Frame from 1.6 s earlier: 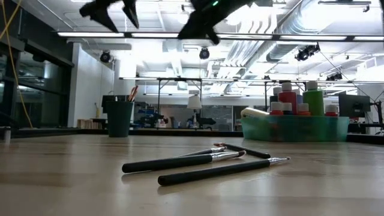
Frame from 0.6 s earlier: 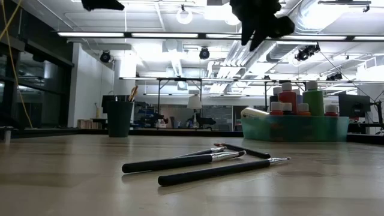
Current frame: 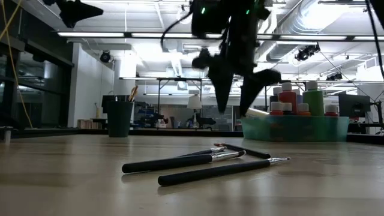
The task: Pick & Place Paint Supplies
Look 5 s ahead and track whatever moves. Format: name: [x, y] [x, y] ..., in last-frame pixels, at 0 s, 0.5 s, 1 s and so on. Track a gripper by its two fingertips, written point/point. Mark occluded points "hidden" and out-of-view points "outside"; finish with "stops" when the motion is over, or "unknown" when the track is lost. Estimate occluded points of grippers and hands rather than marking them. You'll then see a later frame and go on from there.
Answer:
black brush with orange bristles: [242, 149] [242, 149] [244, 149] [250, 146] [257, 142] [217, 102] [161, 27] [148, 2] stops
robot's left gripper: [106, 11]/outside [101, 16]/outside [100, 19]/outside [100, 19]/outside [100, 19]/outside [100, 19]/outside [106, 14]/outside [139, 10]/outside [154, 1]/outside outside outside
robot's right gripper: [223, 109]/[242, 112] [209, 134]/[228, 136] [209, 149]/[228, 150] [221, 154]/[228, 154] [225, 154]/[225, 154] [194, 110]/[194, 110] outside outside stops

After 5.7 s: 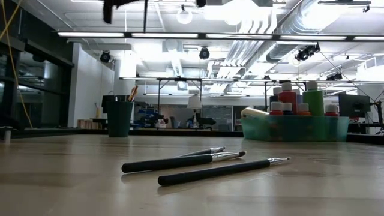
black brush with orange bristles: [146, 8] [120, 46] [114, 70] [121, 84] [118, 101] [117, 112] stops
robot's left gripper: outside [117, 29]/[118, 29] [118, 61]/[119, 61] [122, 78]/[124, 78] [120, 78]/[130, 78] [125, 46]/[135, 40] [120, 34]/[128, 25] [121, 33]/[128, 24] [121, 35]/[128, 26] [127, 32]/[130, 21] [127, 34]/[129, 23]
robot's right gripper: outside outside outside outside outside outside [212, 1]/[224, 22] [239, 34]/[261, 50] [248, 53]/[277, 70] [253, 60]/[288, 78] [239, 55]/[280, 73]

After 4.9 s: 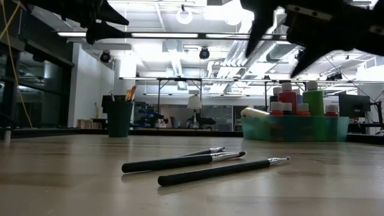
black brush with broad dark bristles: [183, 161] [183, 161] [183, 161] [183, 161] [183, 161] [187, 163] [196, 168] [190, 122] [197, 56] [185, 32] [179, 25]
black brush with fine tip: [223, 170] [223, 170] [223, 170] [223, 170] [223, 170] [223, 170] [223, 170] [236, 176] stops
robot's left gripper: [127, 35]/[129, 24] [127, 30]/[127, 18] [127, 31]/[126, 18] [125, 35]/[124, 22] [125, 36]/[124, 22] [125, 36]/[124, 22] [125, 36]/[124, 22] [125, 36]/[124, 22] [130, 28]/[129, 14] [153, 25]/[152, 10] [168, 30]/[171, 17]
robot's right gripper: [248, 60]/[289, 78] [213, 64]/[253, 76] [204, 114]/[243, 126] [211, 132]/[253, 143] [218, 151]/[260, 161] [235, 156]/[251, 159] [239, 157]/[243, 158] [228, 125]/[229, 125] [212, 46]/[212, 47] [180, 16]/[181, 16] [177, 8]/[177, 8]

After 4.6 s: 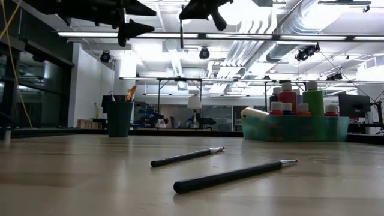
black brush with broad dark bristles: [181, 29] [178, 24] [177, 22] [176, 26] [161, 42] [136, 66] [119, 103] [118, 114] stops
robot's left gripper: [154, 27]/[155, 13] [171, 29]/[175, 16] [183, 25]/[185, 13] [183, 20]/[183, 18] [169, 46]/[169, 46] [136, 66]/[137, 66] [122, 75]/[126, 75] [126, 72]/[129, 72] [136, 31]/[138, 29] [130, 23]/[132, 20] [131, 23]/[132, 20]
robot's right gripper: [180, 16]/[180, 17] [177, 8]/[177, 8] [176, 7]/[176, 7] [176, 8]/[176, 8] [180, 7]/[187, 19] outside/[196, 15] [187, 2]/[196, 17] [189, 5]/[199, 20] [217, 27]/[234, 44] [220, 21]/[250, 37] [235, 62]/[276, 71]

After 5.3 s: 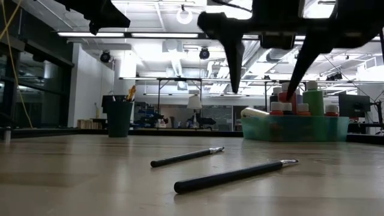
black brush with fine tip: [234, 175] [234, 175] [234, 175] [234, 175] [247, 178] [288, 181] [234, 137] [210, 58] [188, 24] [180, 14] [176, 18]
robot's left gripper: [130, 25]/[131, 23] [128, 29]/[129, 26] [128, 29]/[129, 26] [127, 31]/[128, 28] [127, 31]/[128, 28] [127, 31]/[128, 28] [127, 31]/[128, 29] [133, 28]/[134, 25] [163, 19]/outside [177, 20]/[177, 0] [178, 14]/outside
robot's right gripper: [239, 92]/[286, 99] [249, 141]/[313, 149] [251, 154]/[313, 161] [268, 162]/[311, 166] [281, 164]/[294, 165] [275, 162]/[275, 163] [246, 126]/[246, 126] [213, 46]/[213, 46] [185, 6]/[185, 6] outside outside

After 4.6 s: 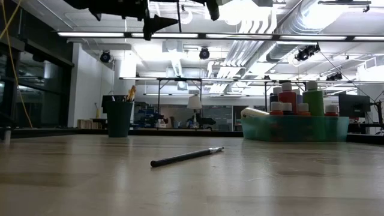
black brush with fine tip: [179, 12] [175, 19] [174, 21] [169, 31] [143, 57] [131, 79] [124, 103] [121, 112] stops
robot's left gripper: [177, 21]/[178, 2] [178, 14]/outside [178, 8]/[178, 7] [175, 22]/[175, 21] [146, 51]/[146, 51] [128, 70]/[128, 70] [120, 75]/[128, 75] [126, 53]/[135, 49] [127, 27]/[131, 20] [126, 32]/[129, 24] [124, 37]/[127, 29]
robot's right gripper: outside outside outside outside/[180, 4] outside/[195, 11] outside/[195, 12] outside/[195, 12] [200, 23]/[212, 38] [203, 47]/[224, 58] [207, 111]/[236, 118] [203, 143]/[236, 151]

